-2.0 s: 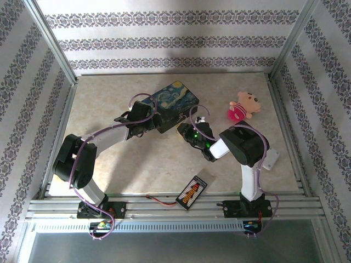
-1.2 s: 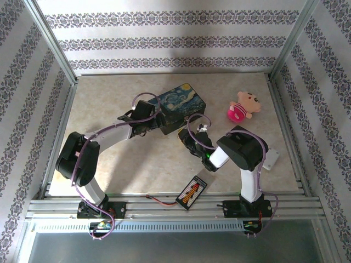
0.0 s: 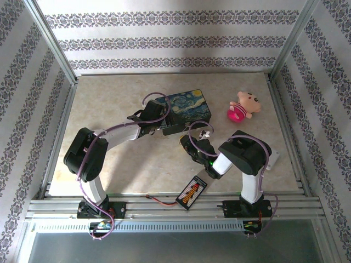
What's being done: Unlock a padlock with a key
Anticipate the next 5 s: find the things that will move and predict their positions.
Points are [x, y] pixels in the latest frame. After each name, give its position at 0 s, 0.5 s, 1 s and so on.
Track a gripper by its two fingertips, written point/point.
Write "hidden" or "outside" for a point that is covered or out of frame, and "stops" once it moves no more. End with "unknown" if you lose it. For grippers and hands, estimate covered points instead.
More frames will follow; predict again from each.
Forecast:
Starry Night painted box: [183, 111] [183, 111] [183, 110] [183, 110] [186, 109] [187, 109] [188, 108] [189, 108] stops
brass padlock with key: [184, 136] [185, 134] [186, 133] [187, 131] [192, 129] [195, 127] [199, 125] [202, 124] [201, 125] [202, 125] [204, 122]
robot's left gripper: [158, 122]/[172, 118] [160, 122]/[172, 119] [161, 122]/[172, 119] [162, 122]/[173, 119] [165, 123]/[174, 120] [166, 123]/[175, 120] [162, 126]/[171, 123] [159, 110]/[177, 108] [160, 112]/[178, 114] stops
robot's right gripper: [182, 136]/[183, 138] [182, 135]/[183, 137] [183, 134]/[184, 136] [187, 130]/[188, 132] [191, 130]/[192, 132] [194, 128]/[196, 130] [200, 123]/[202, 125] [199, 123]/[202, 125] [198, 126]/[200, 128] [200, 126]/[203, 129] [201, 120]/[203, 123]

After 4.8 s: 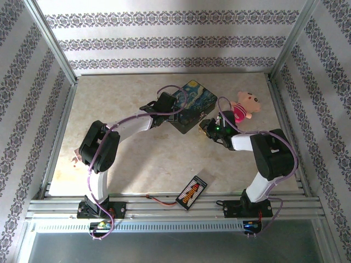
Starry Night painted box: [191, 106] [192, 107] [189, 106] [179, 107] [169, 106] stops
brass padlock with key: [202, 125] [207, 119] [210, 118] [210, 127] [209, 143] [209, 147] [203, 142] [199, 142] stops
robot's left gripper: [161, 112]/[178, 113] [161, 112]/[178, 113] [159, 111]/[174, 112] [144, 108]/[158, 107] [136, 105]/[148, 103] [138, 102]/[152, 98] [128, 111]/[144, 103] [124, 114]/[140, 106] [122, 114]/[138, 105] [106, 116]/[123, 107] [95, 127]/[114, 120]
robot's right gripper: [200, 123]/[202, 125] [205, 116]/[206, 119] [210, 114]/[211, 117] [205, 129]/[208, 131] [205, 143]/[208, 144] [206, 148]/[210, 149] [200, 142]/[204, 143] [195, 144]/[198, 144] [190, 144]/[199, 143] [203, 132]/[215, 133] [227, 131]/[247, 137]

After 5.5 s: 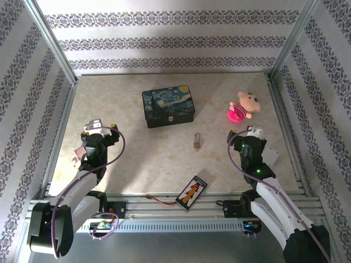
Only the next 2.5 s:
robot's left gripper: [93, 127]/[113, 123] [98, 125]/[118, 123] [106, 124]/[124, 124] [112, 119]/[129, 122] stops
robot's right gripper: [235, 130]/[255, 135] [239, 126]/[260, 130] [235, 124]/[256, 126] [230, 125]/[250, 124] [226, 124]/[244, 124] [229, 117]/[248, 118]

